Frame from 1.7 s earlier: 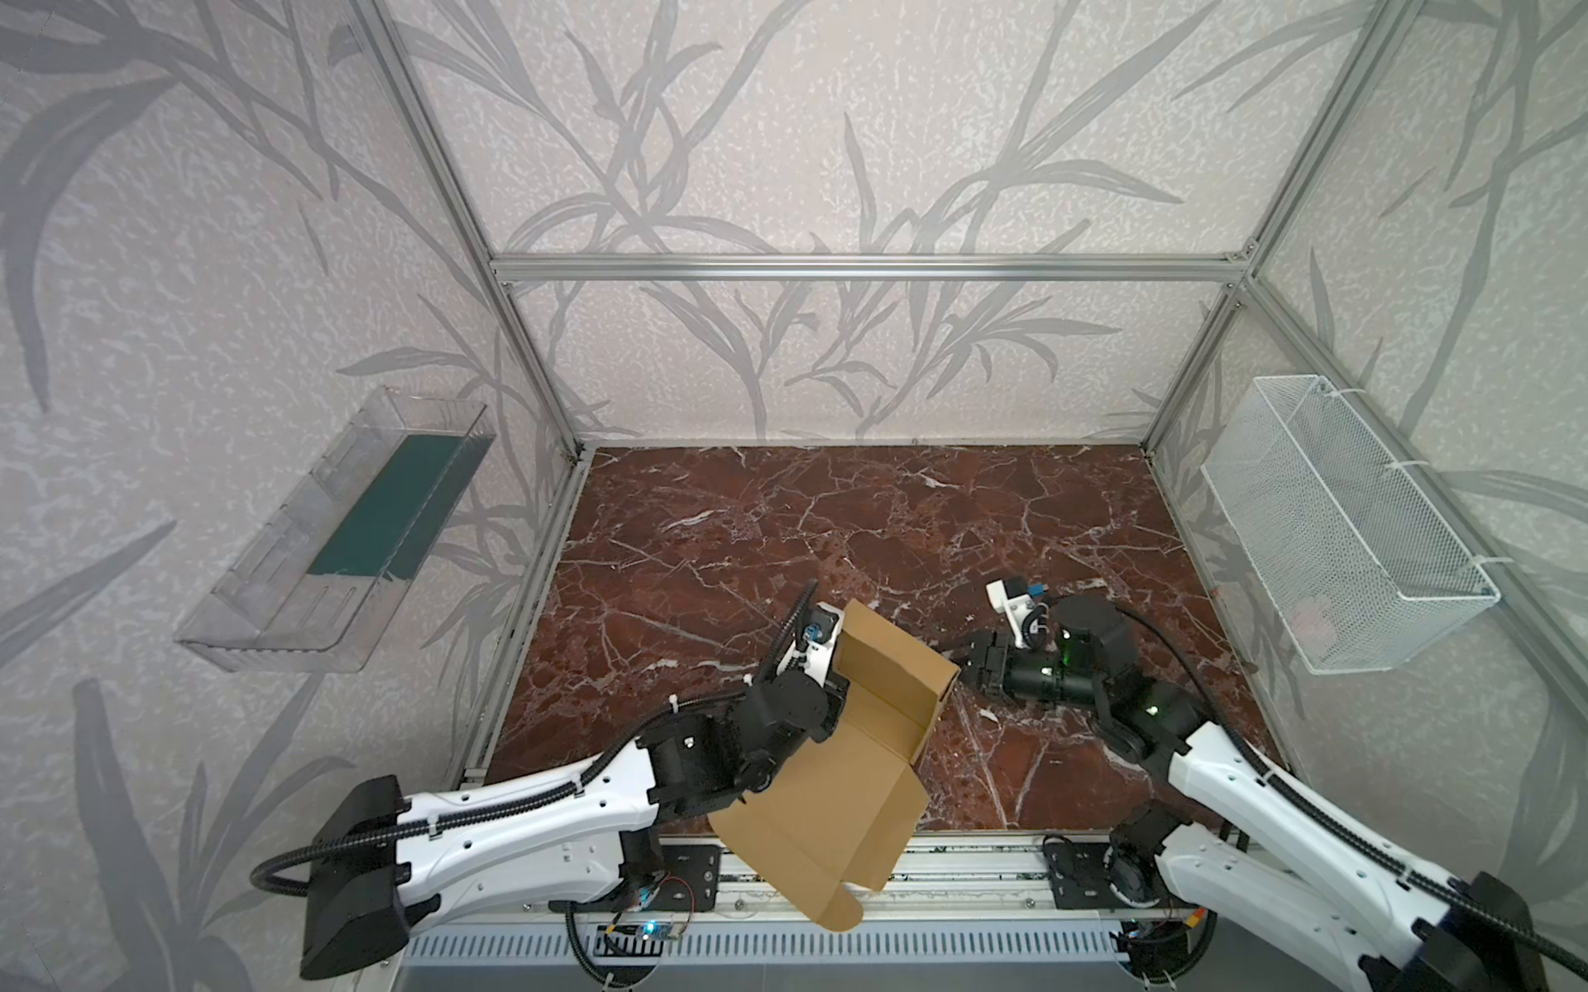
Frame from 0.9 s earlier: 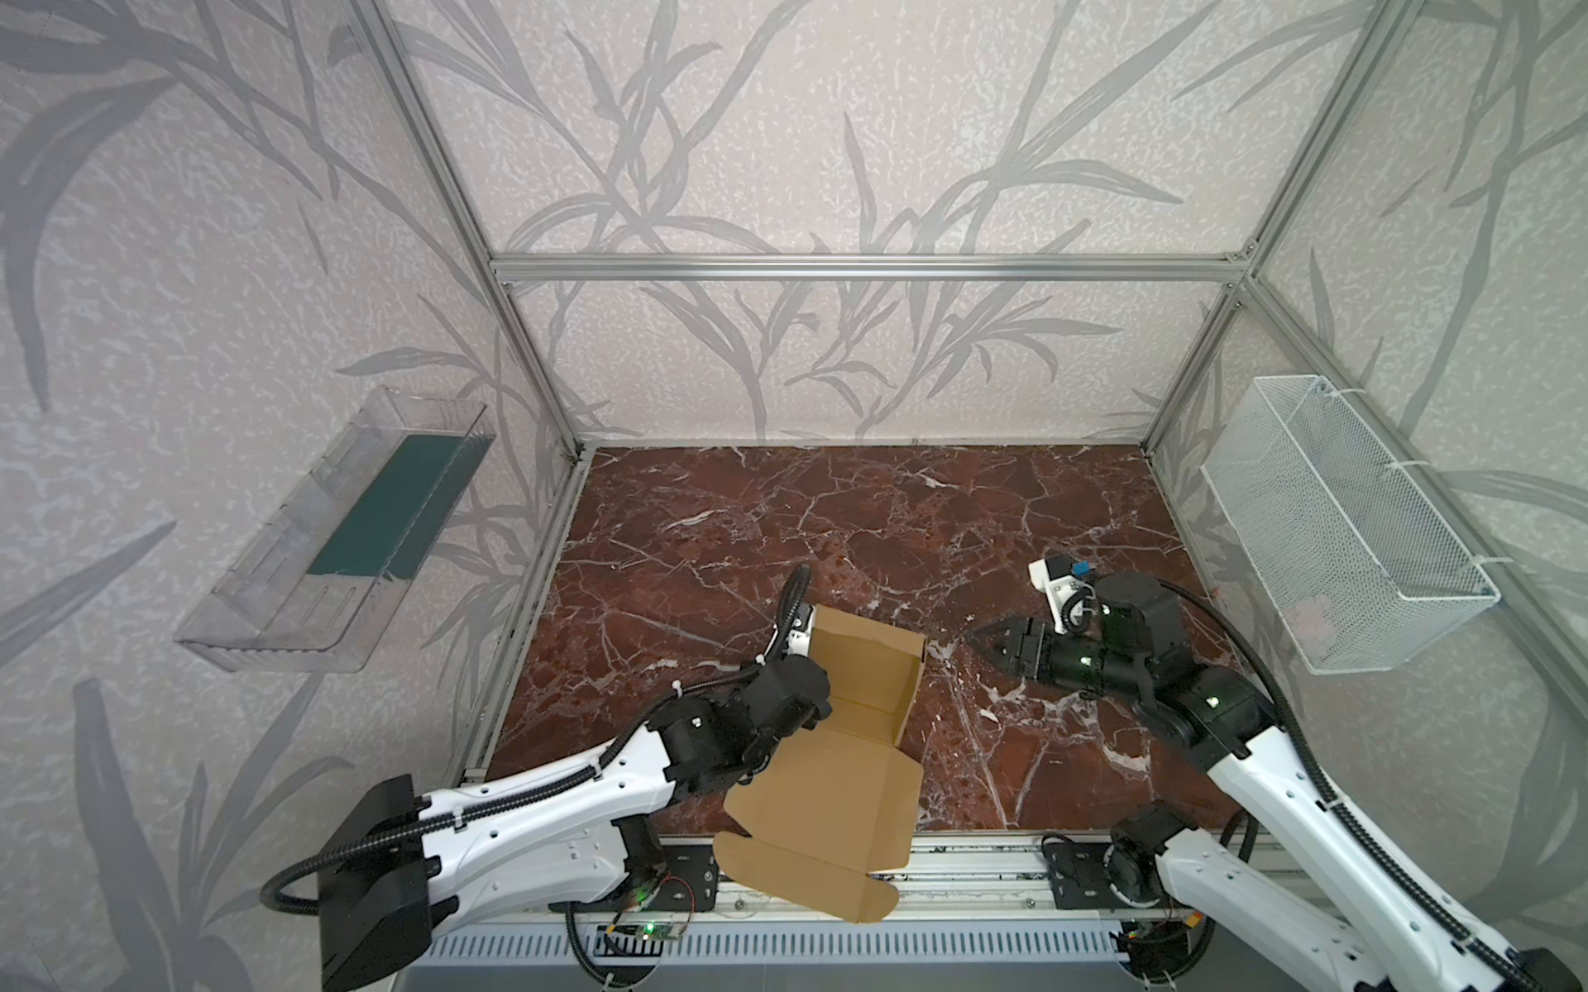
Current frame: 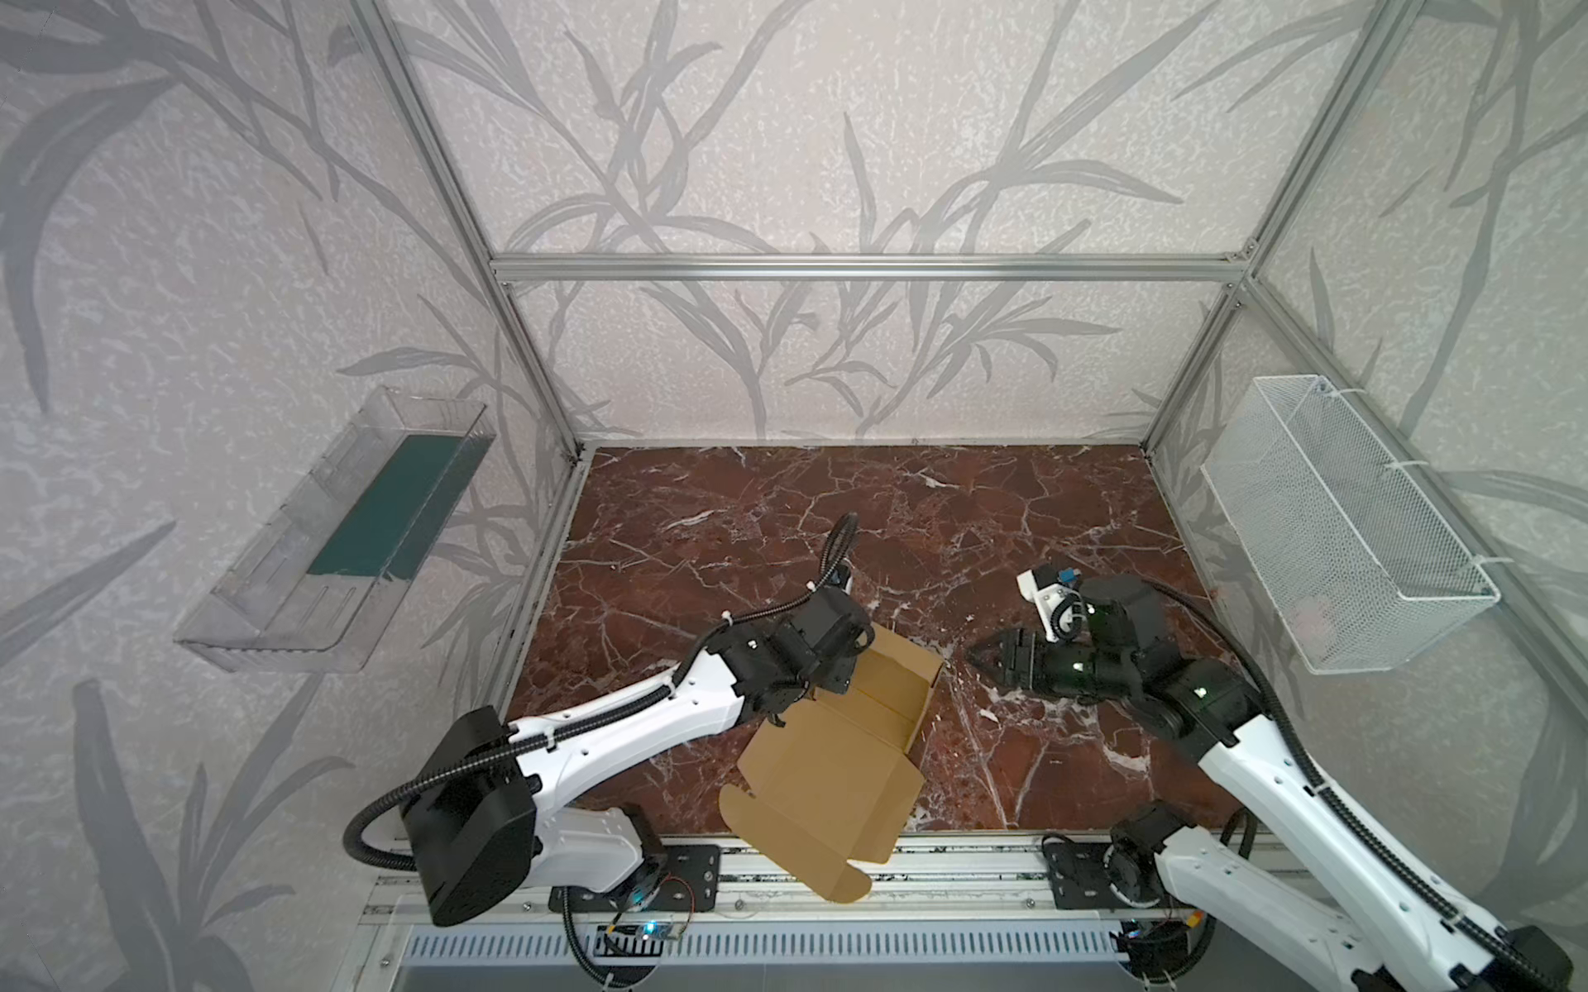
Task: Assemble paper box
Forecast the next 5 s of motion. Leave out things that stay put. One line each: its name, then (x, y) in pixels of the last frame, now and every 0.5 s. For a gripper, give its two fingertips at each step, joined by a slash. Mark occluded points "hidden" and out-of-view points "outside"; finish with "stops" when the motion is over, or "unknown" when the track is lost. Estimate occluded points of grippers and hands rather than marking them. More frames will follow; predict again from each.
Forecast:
brown cardboard box: (836, 754) (836, 754) (836, 754) (836, 754) (836, 754) (836, 754) (832, 738) (877, 682) (913, 661) (929, 658) (928, 661)
robot's left gripper: (827, 641)/(838, 644) (799, 670)/(824, 678) (750, 667)/(781, 675) (737, 673)/(769, 680) (734, 672)/(765, 678) (733, 671)/(764, 678) (732, 670)/(763, 677) (730, 660)/(762, 666) (718, 648)/(750, 651) (735, 709)/(763, 706) (737, 721)/(764, 713)
robot's right gripper: (965, 654)/(989, 660) (933, 672)/(959, 663) (891, 682)/(906, 670) (891, 685)/(908, 671) (876, 694)/(899, 669) (889, 688)/(905, 667) (908, 667)/(916, 659) (964, 674)/(975, 670) (963, 682)/(987, 679) (1000, 673)/(1029, 674) (982, 717)/(1010, 722)

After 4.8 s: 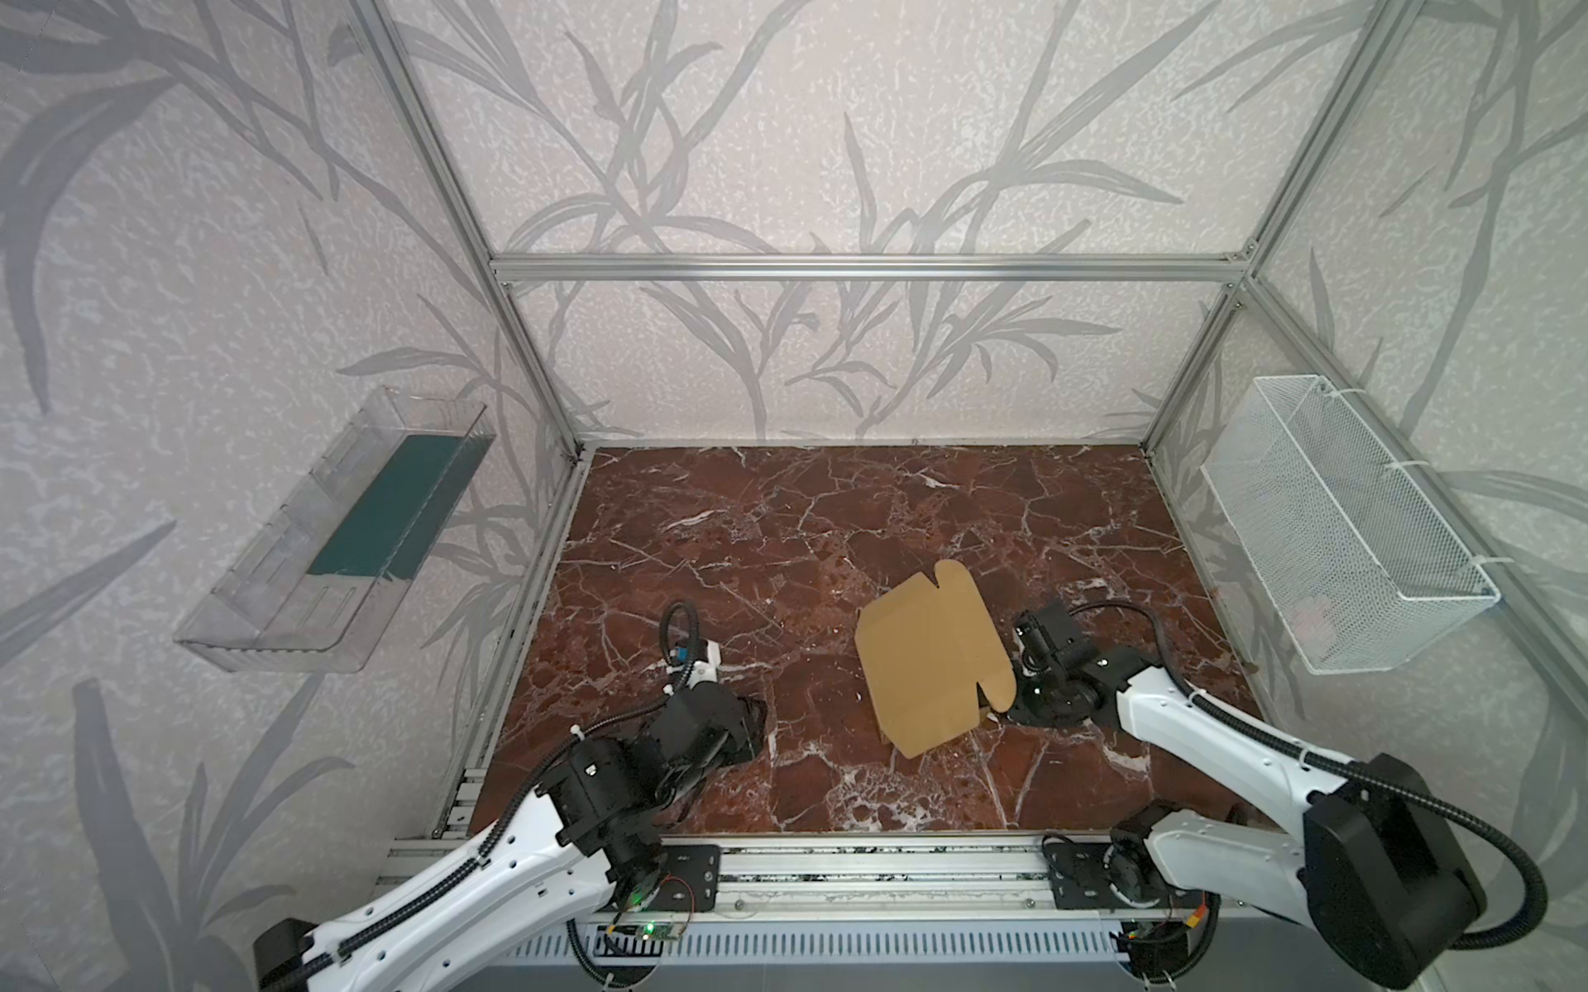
brown cardboard box: (933, 660) (921, 662) (908, 665) (902, 663) (896, 670) (896, 663) stops
robot's left gripper: (739, 716)/(766, 709) (735, 722)/(762, 714) (734, 718)/(761, 710) (757, 685)/(789, 688) (770, 670)/(800, 686) (795, 655)/(828, 689) (811, 637)/(832, 657) (820, 640)/(830, 651) (821, 638)/(828, 643) stops
robot's right gripper: (994, 702)/(1023, 705) (946, 737)/(973, 739) (879, 746)/(907, 741) (886, 712)/(917, 700) (855, 659)/(886, 645) (849, 625)/(880, 611) (847, 614)/(876, 601) (847, 609)/(876, 597) (847, 608)/(876, 597) (848, 608)/(876, 597) (871, 609)/(900, 597)

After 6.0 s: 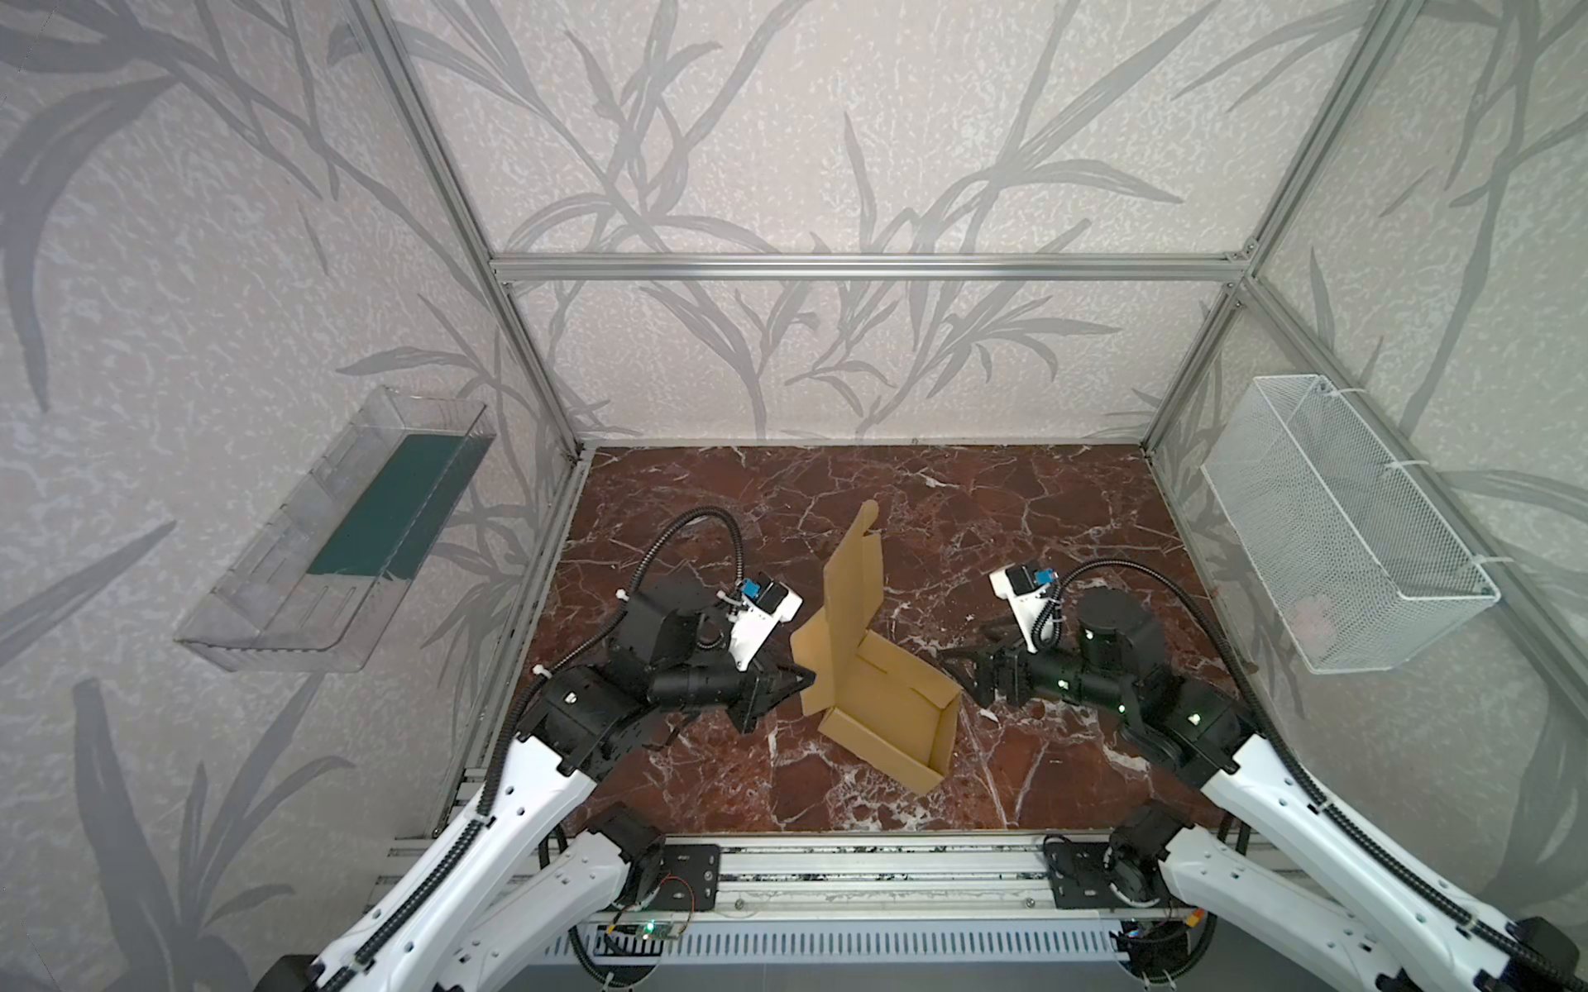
brown cardboard box: (873, 667) (889, 704) (898, 732) (897, 738) (896, 737) (896, 734) (896, 724) (893, 698) (886, 650) stops
robot's left gripper: (814, 678)/(814, 678) (816, 716)/(816, 716) (815, 732)/(815, 732) (813, 740)/(813, 740) (813, 741)/(813, 741) (814, 741)/(814, 741) (814, 739)/(814, 739) (808, 686)/(808, 687) (825, 634)/(825, 634) stops
robot's right gripper: (939, 656)/(975, 629) (926, 657)/(949, 626) (924, 657)/(941, 627) (914, 651)/(925, 625) (914, 655)/(917, 634) (904, 655)/(906, 633) (910, 655)/(909, 641) (933, 634)/(936, 631) (949, 632)/(951, 631) (943, 635)/(946, 634) (933, 639)/(936, 638)

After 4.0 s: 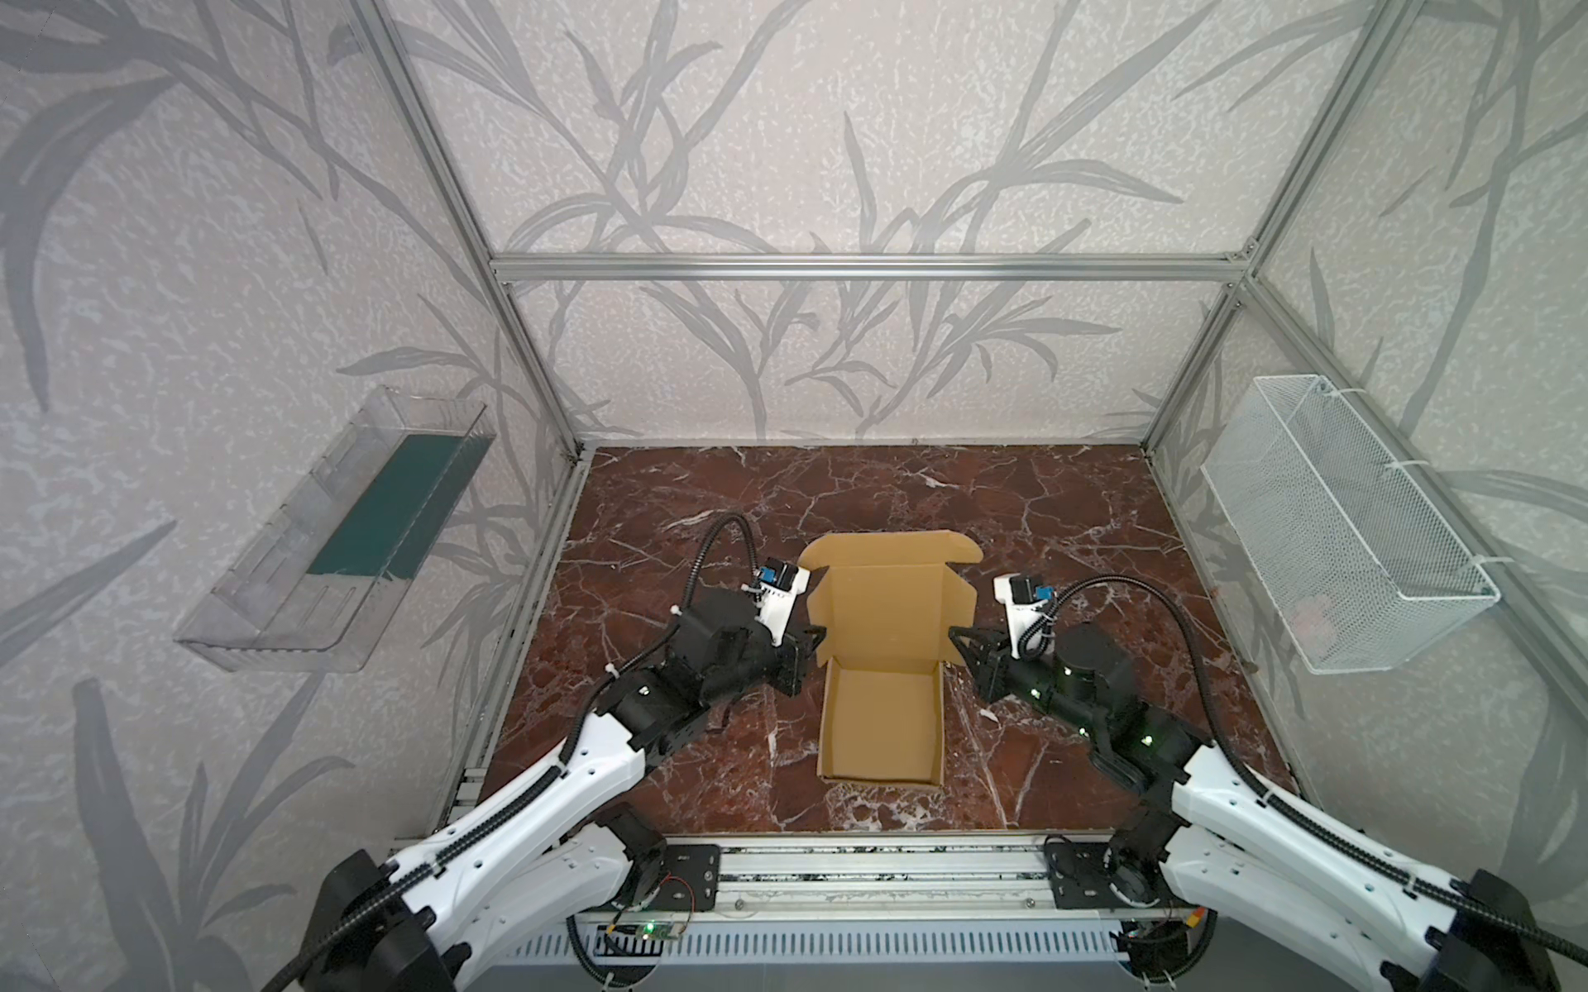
brown cardboard box: (886, 650) (884, 655) (881, 661) (874, 655) (867, 653) (865, 663) (863, 673) (863, 674) (864, 668) (865, 652) (867, 637)
robot's left gripper: (825, 634)/(825, 634) (828, 638)/(828, 638) (823, 640)/(823, 640) (813, 632)/(813, 632) (814, 637)/(814, 637) (817, 647)/(822, 649) (808, 652)/(825, 657) (801, 655)/(827, 664) (789, 661)/(817, 671) (758, 652)/(793, 663) (769, 663)/(804, 679)
robot's right gripper: (949, 632)/(951, 631) (943, 635)/(946, 635) (933, 639)/(936, 638) (921, 622)/(925, 621) (908, 617)/(913, 617) (902, 639)/(908, 638) (902, 644)/(908, 643) (911, 649)/(916, 648) (910, 646)/(915, 646) (908, 647)/(911, 646) (919, 633)/(920, 633)

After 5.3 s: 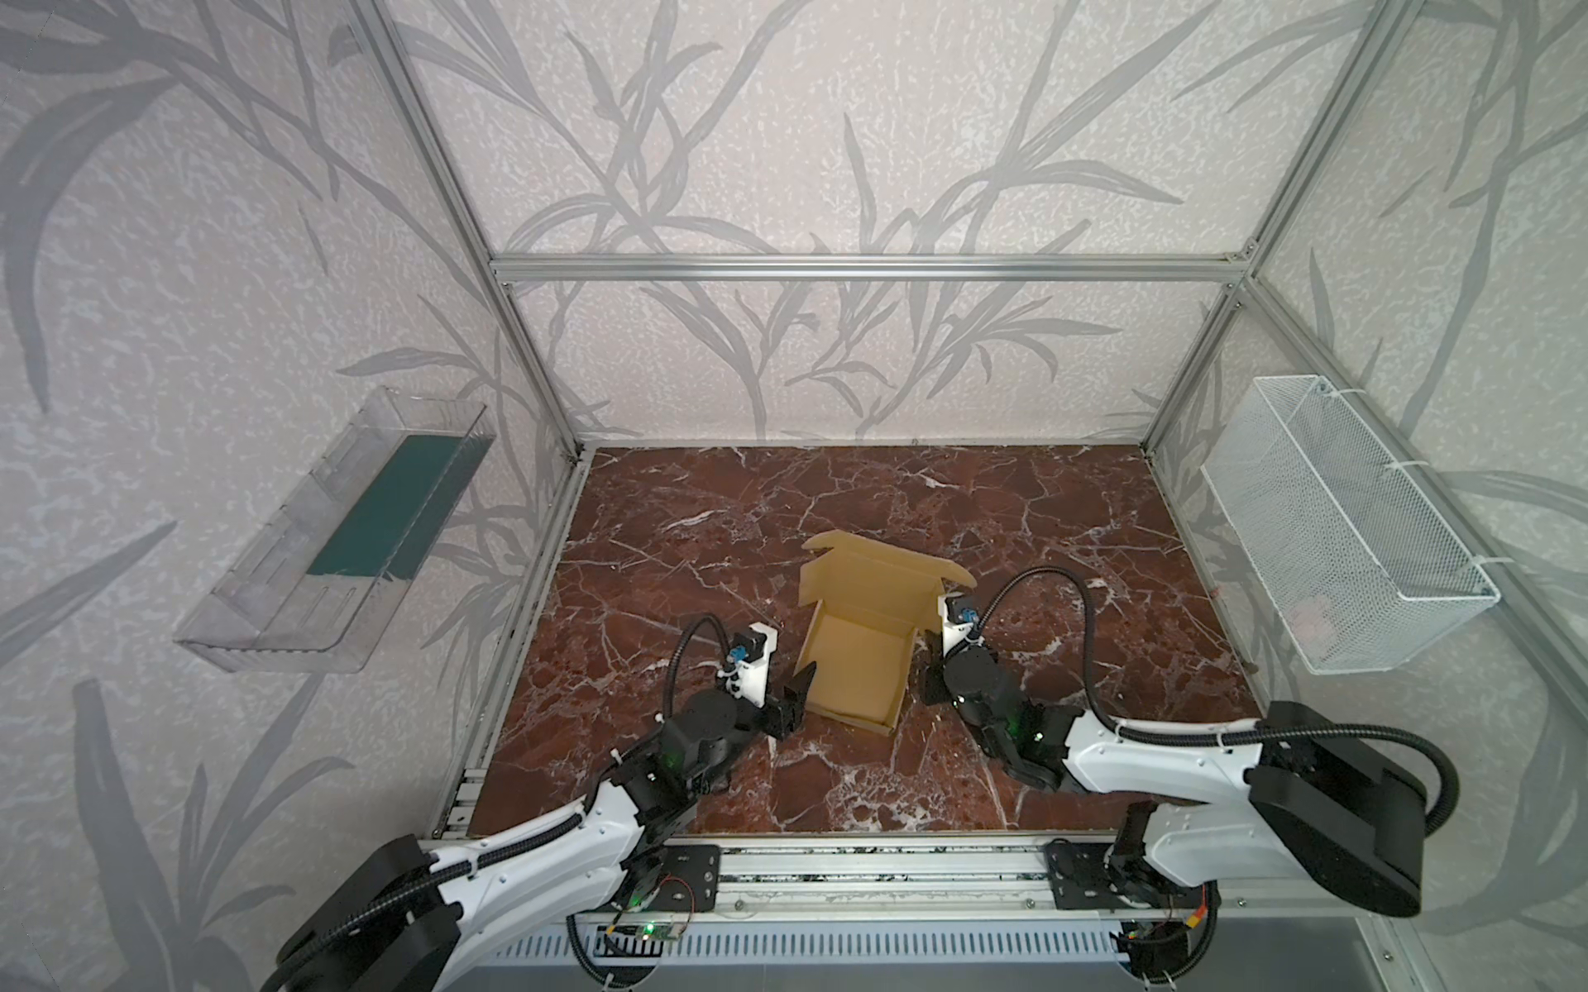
brown cardboard box: (871, 630) (896, 613) (897, 613) (895, 615) (893, 615) (894, 617) (895, 619) (898, 624) (904, 634) (910, 644) (914, 653)
robot's left gripper: (778, 648)/(814, 665) (801, 612)/(834, 629) (834, 573)/(858, 588) (836, 549)/(860, 565) (851, 562)/(864, 570) (853, 565)/(858, 569) (849, 568)/(849, 568) (850, 611)/(850, 611) (859, 635)/(859, 635) stops
robot's right gripper: (928, 632)/(928, 632) (959, 631)/(959, 631) (960, 641)/(960, 640) (958, 642)/(958, 642) (957, 641)/(957, 641) (953, 638)/(954, 638) (947, 630)/(947, 630) (942, 612)/(942, 612) (943, 620)/(944, 620) (946, 628)/(946, 628) (946, 633)/(946, 633)

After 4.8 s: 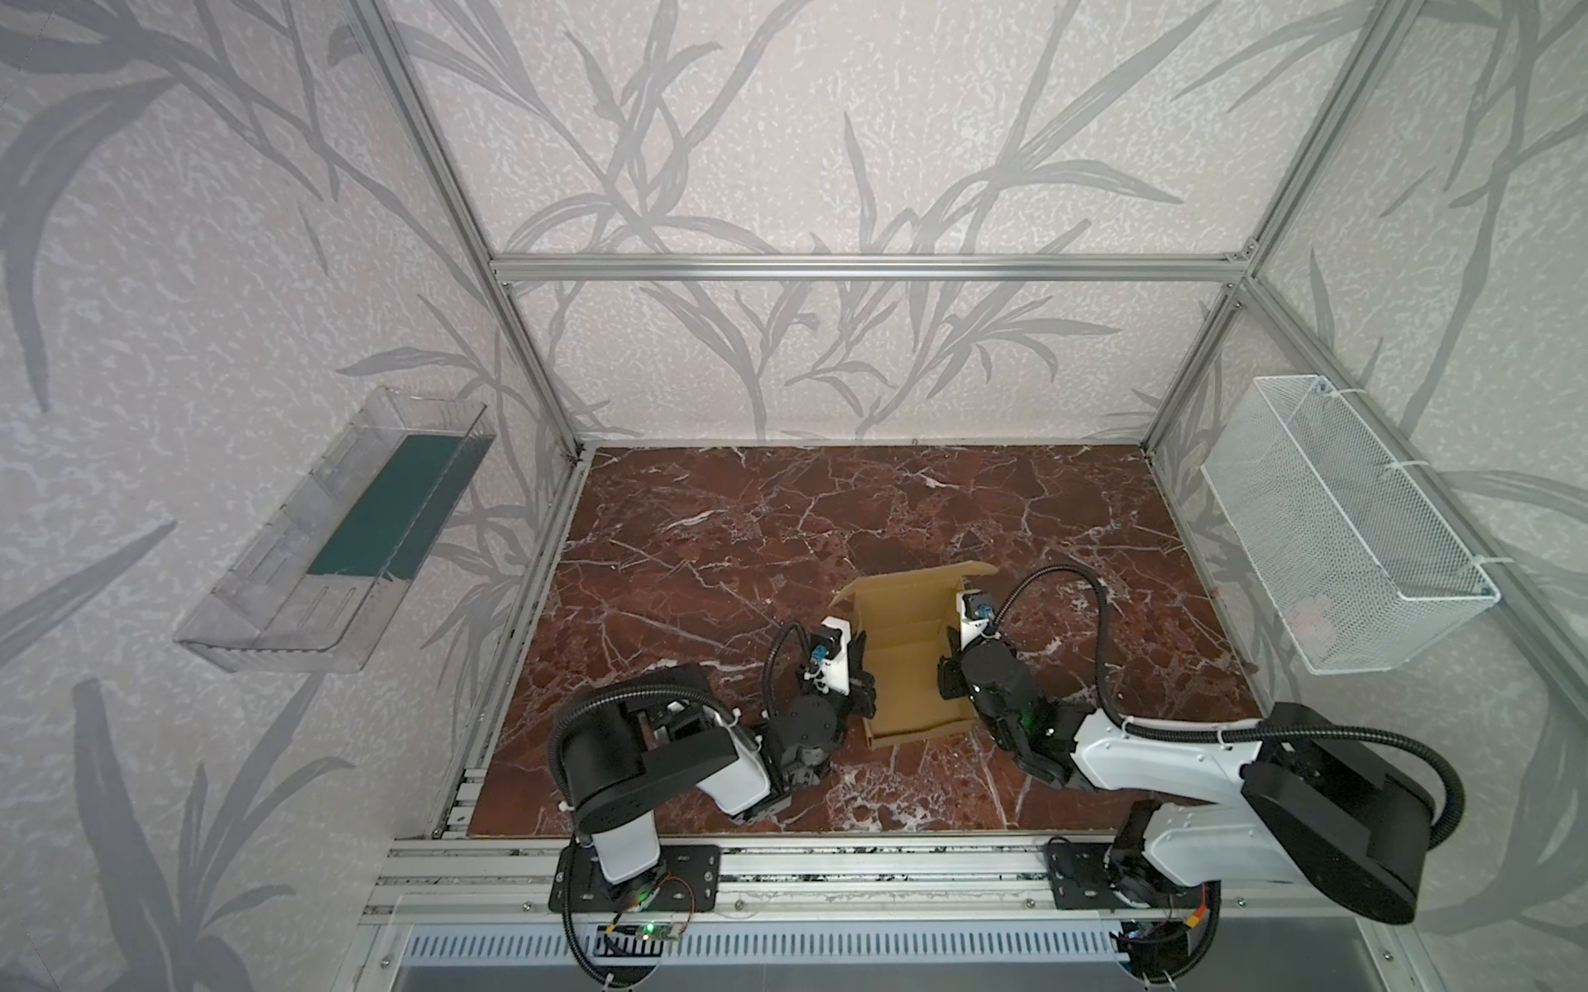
brown cardboard box: (913, 650) (915, 657) (913, 657) (898, 625) (901, 603) (896, 608) (893, 618) (903, 625) (908, 627) stops
robot's left gripper: (867, 635)/(867, 635) (878, 644)/(878, 644) (877, 642)/(877, 642) (866, 598)/(866, 598) (868, 581)/(868, 581) (863, 589)/(863, 589) (862, 595)/(862, 595) (868, 600)/(868, 600) (871, 603)/(872, 603) stops
robot's right gripper: (946, 631)/(946, 631) (946, 636)/(947, 636) (944, 637)/(945, 637) (936, 614)/(936, 614) (930, 590)/(931, 590) (928, 593)/(928, 593) (927, 603)/(929, 603) (927, 614)/(942, 609) (938, 616)/(945, 614) (953, 618)/(954, 618) (954, 621)/(954, 621)

